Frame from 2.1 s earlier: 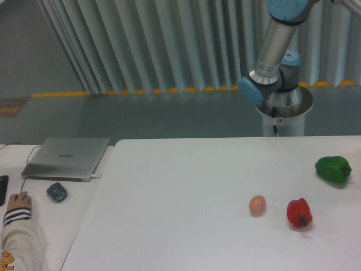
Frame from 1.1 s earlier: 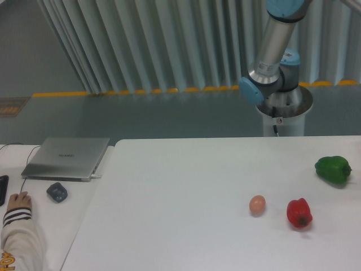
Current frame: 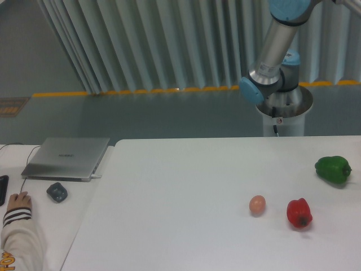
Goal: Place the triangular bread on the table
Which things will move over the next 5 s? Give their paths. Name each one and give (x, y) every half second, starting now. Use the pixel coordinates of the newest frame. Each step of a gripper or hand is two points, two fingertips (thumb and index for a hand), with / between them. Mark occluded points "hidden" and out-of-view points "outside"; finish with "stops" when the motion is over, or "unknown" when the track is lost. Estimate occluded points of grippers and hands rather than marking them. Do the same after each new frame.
triangular bread: hidden hidden hidden hidden (345, 186) (336, 202) (328, 214) (324, 219) (322, 222) stops
red bell pepper: (299, 213) (299, 213) (299, 213) (299, 213) (299, 213) (298, 213) (296, 213) (291, 214) (288, 214) stops
human hand: (11, 197)/(16, 193) (11, 197)/(16, 193) (11, 197)/(16, 193) (11, 197)/(16, 193) (9, 198)/(15, 194) (10, 197)/(15, 193) (10, 197)/(16, 193) (11, 197)/(16, 193) (10, 197)/(16, 193) (7, 197)/(13, 193) (1, 204)/(6, 199)
gripper: outside outside outside outside (357, 171)/(357, 171) (333, 198)/(330, 195) (343, 206)/(321, 186) (348, 203)/(325, 183) outside/(347, 160) outside outside

